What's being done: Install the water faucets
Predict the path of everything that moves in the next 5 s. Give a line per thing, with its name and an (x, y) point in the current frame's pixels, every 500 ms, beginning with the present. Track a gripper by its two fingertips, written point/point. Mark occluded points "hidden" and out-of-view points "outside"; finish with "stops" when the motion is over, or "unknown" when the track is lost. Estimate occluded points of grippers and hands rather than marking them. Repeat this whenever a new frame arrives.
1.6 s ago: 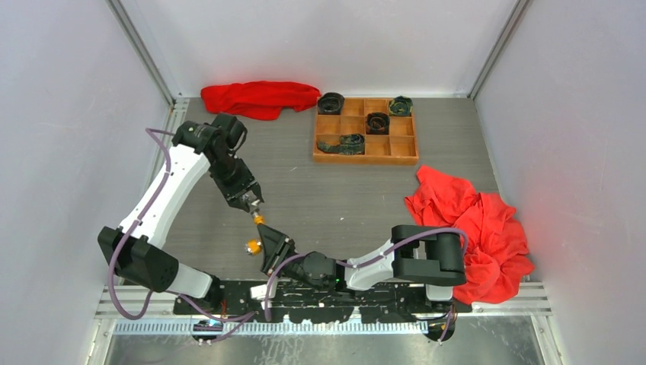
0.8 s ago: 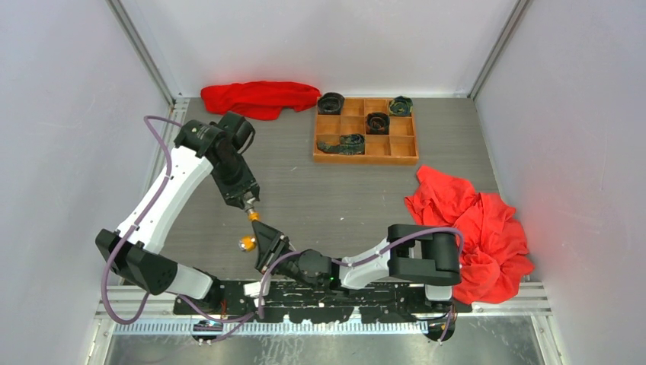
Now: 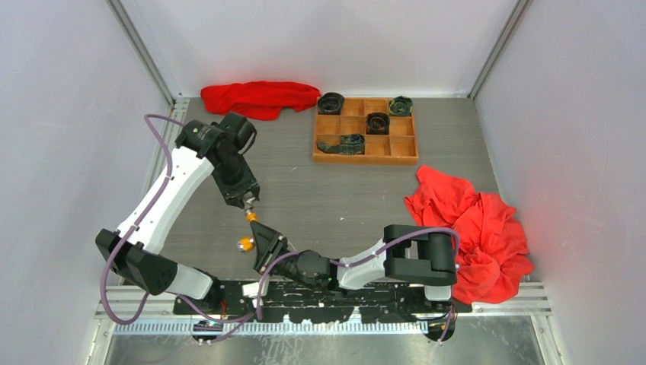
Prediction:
orange faucet: (251, 233) (252, 232) (252, 231) (252, 230) (252, 230) (253, 227) (254, 225) (255, 222) (257, 219) (260, 216) (264, 213)
silver metal pipe fitting: (247, 200) (247, 199) (247, 198) (247, 198) (247, 197) (248, 196) (250, 195) (251, 193) (252, 191) stops
robot's left gripper: (244, 206)/(255, 200) (244, 205)/(255, 199) (244, 205)/(255, 199) (244, 205)/(255, 199) (244, 205)/(255, 199) (245, 205)/(256, 199) (247, 202)/(258, 196) (248, 198)/(260, 193) (249, 198)/(260, 193) stops
robot's right gripper: (252, 224)/(250, 222) (254, 222)/(252, 220) (255, 221)/(253, 218) (254, 221)/(252, 219) (254, 222)/(252, 218) (253, 221)/(252, 217) (253, 218)/(254, 213) (254, 215)/(256, 210) (254, 215)/(257, 208) (256, 213)/(260, 206) (258, 209)/(264, 201)

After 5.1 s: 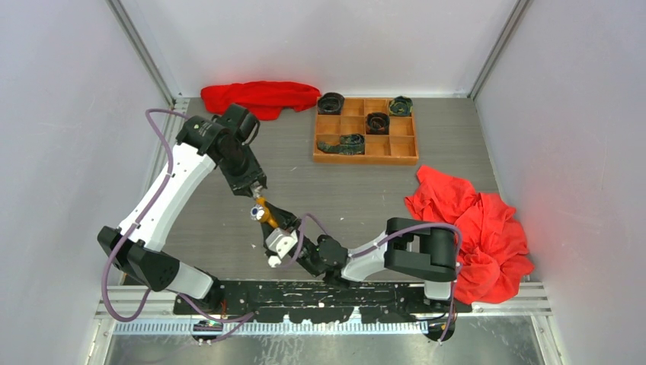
orange faucet: (264, 212) (273, 208) (279, 196) (292, 180) (310, 162) (329, 179) (369, 183) (368, 185) (365, 184) stops
silver metal pipe fitting: (255, 188) (259, 184) (261, 180) (263, 184) (266, 196) (259, 200) (261, 209) (270, 206) (279, 197) stops
robot's left gripper: (253, 195)/(264, 189) (257, 192)/(267, 185) (260, 189)/(269, 181) (264, 182)/(272, 173) (267, 202)/(275, 193) (258, 206)/(266, 196) (262, 218)/(270, 211) (271, 215)/(279, 209) (279, 201)/(287, 196) (277, 206)/(286, 201) (267, 201)/(295, 191)
robot's right gripper: (258, 207)/(264, 200) (263, 202)/(270, 194) (269, 194)/(276, 188) (276, 183)/(283, 179) (296, 159)/(303, 158) (316, 175)/(322, 171) (359, 180)/(364, 182) (357, 193)/(363, 195) (355, 184)/(361, 185) stops

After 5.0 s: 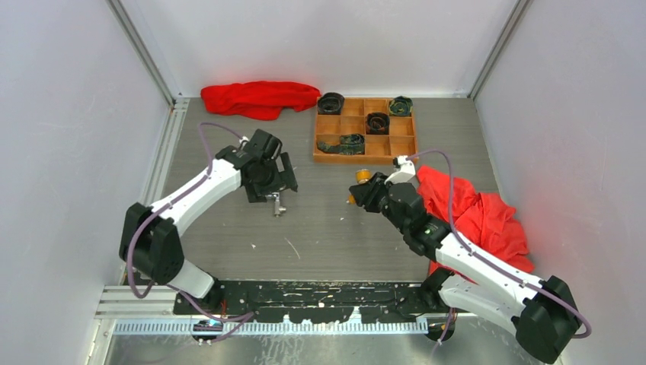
orange faucet: (361, 187) (341, 187) (330, 187) (330, 187) (330, 187) (310, 196) (314, 218) (314, 220) (315, 217) (323, 203) (318, 198)
robot's left gripper: (268, 200)/(295, 189) (264, 190)/(293, 186) (302, 205)/(326, 220) (319, 198)/(333, 208) (322, 200)/(326, 203) (298, 213)/(302, 216) (300, 236)/(301, 237) (299, 239)/(300, 239) (298, 236)/(300, 238) (265, 198)/(284, 214) (288, 198)/(305, 201)
robot's right gripper: (351, 188)/(358, 189) (333, 188)/(338, 190) (323, 189)/(327, 192) (322, 189)/(326, 193) (320, 184)/(329, 194) (342, 189)/(347, 181) (338, 225)/(332, 188) (317, 239)/(302, 212) (307, 229)/(302, 220) (319, 198)/(320, 194) (313, 194)/(313, 194)

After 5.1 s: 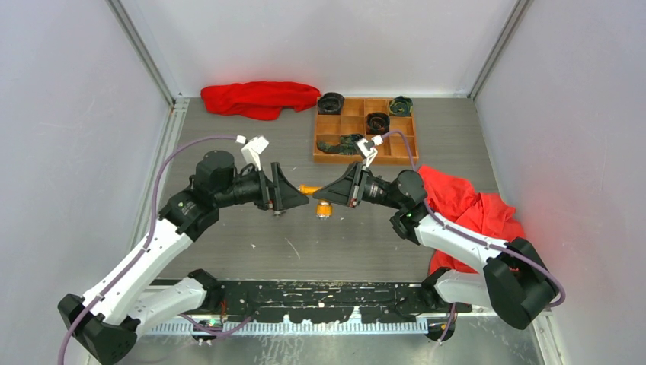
orange faucet: (318, 198) (319, 198) (320, 198) (320, 198) (319, 199) (323, 199) (337, 196) (360, 196) (359, 198) (357, 200) (326, 212)
silver metal pipe fitting: (275, 200) (275, 200) (275, 200) (275, 200) (275, 200) (275, 200) (275, 200) (275, 200) (275, 200) (277, 202) (286, 174)
robot's left gripper: (293, 196)/(308, 197) (308, 188)/(312, 187) (309, 187)/(311, 187) (309, 187)/(311, 187) (309, 188)/(311, 188) (309, 189)/(311, 189) (273, 184)/(294, 183) (259, 211)/(282, 211) (271, 211)/(288, 211) (277, 210)/(286, 210) (287, 165)/(295, 160)
robot's right gripper: (313, 194)/(313, 194) (313, 195)/(313, 194) (314, 194)/(313, 194) (312, 197)/(310, 197) (312, 198)/(309, 197) (311, 196)/(310, 196) (335, 189)/(338, 190) (356, 191)/(361, 192) (355, 192)/(361, 193) (352, 194)/(357, 195) (323, 211)/(328, 203)

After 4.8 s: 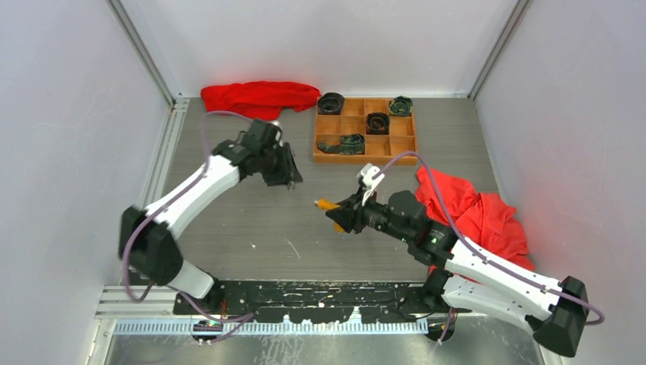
orange faucet: (332, 213) (314, 212) (302, 200) (301, 198) (300, 196) (300, 195) (298, 194) (296, 196) (295, 196) stops
silver metal pipe fitting: (288, 175) (284, 170) (274, 172) (272, 171) (271, 170) (270, 168) stops
robot's left gripper: (289, 182)/(299, 180) (290, 179)/(294, 170) (282, 179)/(283, 171) (281, 176)/(282, 167) stops
robot's right gripper: (328, 210)/(333, 204) (312, 212)/(316, 204) (297, 200)/(300, 195) (296, 199)/(298, 194) (293, 198)/(295, 193) (295, 195)/(297, 190) (292, 194)/(295, 189) (292, 196)/(293, 191) (290, 197)/(292, 192) stops

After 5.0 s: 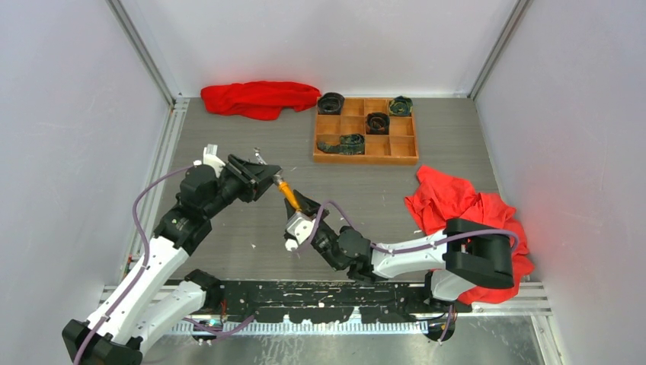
orange faucet: (290, 196) (291, 194) (292, 192) (295, 192) (294, 193) (293, 193) (291, 193) (286, 191) (290, 203) (298, 213) (299, 215)
silver metal pipe fitting: (268, 165) (269, 164) (271, 163) (271, 163) (265, 164) (263, 164) (259, 164) (253, 161) (254, 157) (257, 169) (255, 194)
robot's left gripper: (276, 176)/(278, 168) (276, 174)/(278, 168) (277, 172)/(279, 167) (279, 170)/(281, 166) (282, 171)/(283, 164) (282, 170)/(283, 164) (279, 167)/(279, 162) (273, 160)/(273, 156) (268, 162)/(269, 157) (277, 178)/(283, 172) (259, 202)/(267, 198)
robot's right gripper: (285, 198)/(292, 191) (284, 196)/(292, 189) (285, 195)/(293, 188) (287, 192)/(295, 186) (284, 196)/(291, 189) (284, 195)/(291, 188) (285, 188)/(291, 183) (280, 189)/(282, 188) (286, 192)/(291, 188) (302, 216)/(304, 209) (290, 215)/(289, 211)

